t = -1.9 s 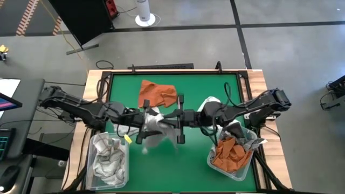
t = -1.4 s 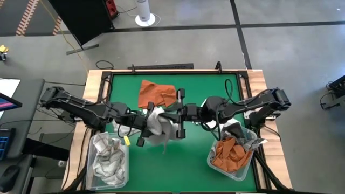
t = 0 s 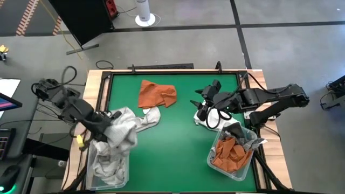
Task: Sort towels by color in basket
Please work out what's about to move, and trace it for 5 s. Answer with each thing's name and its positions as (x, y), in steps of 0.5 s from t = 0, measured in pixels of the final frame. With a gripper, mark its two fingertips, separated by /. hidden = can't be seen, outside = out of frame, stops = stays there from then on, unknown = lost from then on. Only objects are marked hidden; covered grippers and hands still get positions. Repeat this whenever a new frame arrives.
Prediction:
light gray towel: (120, 138) (114, 142) (111, 148) (111, 148) (111, 147) stops
robot's left gripper: (119, 146)/(119, 147) (120, 152)/(120, 152) (106, 158)/(106, 158) (105, 163)/(105, 163) (110, 152)/(110, 153) (113, 152)/(112, 157) (110, 148)/(108, 156) (112, 141)/(110, 150) (136, 115)/(137, 123) (150, 103)/(151, 110) (154, 101)/(155, 106)
robot's right gripper: (190, 101)/(195, 92) (189, 102)/(194, 92) (187, 107)/(192, 98) (186, 102)/(192, 93) (186, 101)/(192, 92) (186, 103)/(191, 94) (185, 104)/(191, 95) (185, 104)/(191, 95) (180, 110)/(185, 101) (191, 110)/(196, 101) (192, 116)/(197, 106)

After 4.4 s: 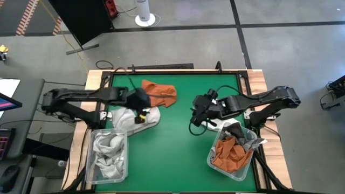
orange towel: (156, 95) (157, 95) (158, 94) (162, 105) (168, 114) (168, 119) (165, 121) (168, 123) (185, 133) (216, 143) (227, 149)
robot's left gripper: (149, 105)/(149, 112) (154, 102)/(155, 108) (155, 100)/(156, 105) (160, 100)/(160, 100) (162, 105)/(162, 105) (165, 112)/(165, 112) (168, 112)/(168, 112) (169, 105)/(168, 110) (160, 99)/(157, 112) (150, 105)/(146, 117) (146, 107)/(142, 119)
robot's right gripper: (190, 109)/(195, 100) (191, 115)/(197, 105) (192, 118)/(197, 108) (192, 118)/(198, 108) (180, 117)/(185, 107) (171, 114)/(174, 103) (161, 123)/(163, 112) (165, 119)/(165, 118) (181, 127)/(181, 127) (215, 137)/(215, 136) (243, 146)/(243, 146)

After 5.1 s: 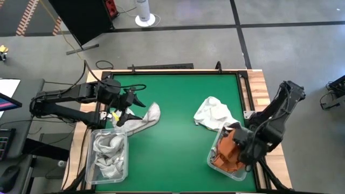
orange towel: (229, 150) (224, 153) stops
robot's right gripper: (242, 149)/(243, 149) (230, 162)/(230, 162) (223, 164)/(224, 163) (224, 162)/(228, 157) (228, 152)/(232, 147) (215, 154)/(218, 149) (213, 156)/(215, 152) (221, 139)/(224, 136) (217, 106)/(222, 103) (213, 106)/(218, 102) (218, 109)/(221, 106)

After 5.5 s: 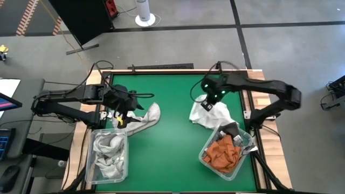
white towel: (211, 113) (191, 113) (183, 116) (176, 119) (157, 125) (125, 131) (108, 135) (108, 139) (109, 141) stops
robot's left gripper: (143, 110)/(140, 121) (163, 105)/(161, 117) (177, 99)/(176, 111) (180, 105)/(179, 115) (163, 111)/(163, 111) (121, 123)/(121, 123) (103, 125)/(103, 125) (103, 136)/(103, 136) (107, 141)/(107, 141) (109, 155)/(109, 155) (112, 161)/(112, 161)
robot's right gripper: (208, 104)/(208, 103) (186, 98)/(186, 98) (169, 105)/(169, 105) (165, 108)/(165, 107) (178, 116)/(177, 109) (179, 117)/(180, 109) (178, 115)/(179, 108) (179, 114)/(181, 107) (177, 117)/(179, 110) (176, 121)/(178, 114) (175, 123)/(178, 116)

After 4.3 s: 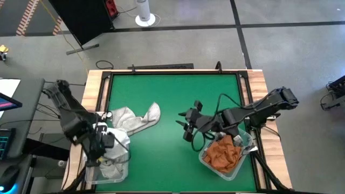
light gray waffle towel: (135, 120) (135, 120) (135, 120) (135, 120) (135, 120) (135, 120) (135, 120) (135, 120) (135, 120) (138, 125) (126, 144)
robot's left gripper: (105, 151)/(105, 151) (111, 161)/(111, 161) (113, 156)/(113, 156) (115, 155)/(114, 161) (110, 154)/(108, 163) (119, 128)/(120, 137) (139, 114)/(140, 122) (142, 115)/(143, 123) (145, 118)/(145, 122) (144, 126)/(144, 126) (103, 130)/(103, 130)

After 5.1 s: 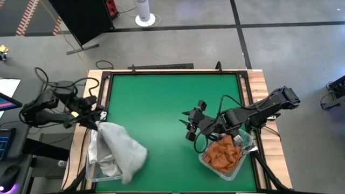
light gray waffle towel: (123, 149) (115, 135) (96, 123) (76, 125) (105, 127) (116, 134) (119, 137) (120, 138) (120, 140) stops
robot's left gripper: (102, 130)/(102, 130) (97, 123)/(97, 123) (77, 116)/(76, 117) (49, 112)/(48, 113) (95, 118)/(94, 118) (95, 126)/(95, 126) (102, 129)/(102, 129) (103, 135)/(103, 135) (107, 151)/(107, 152) (107, 156)/(107, 156) (110, 156)/(110, 156)

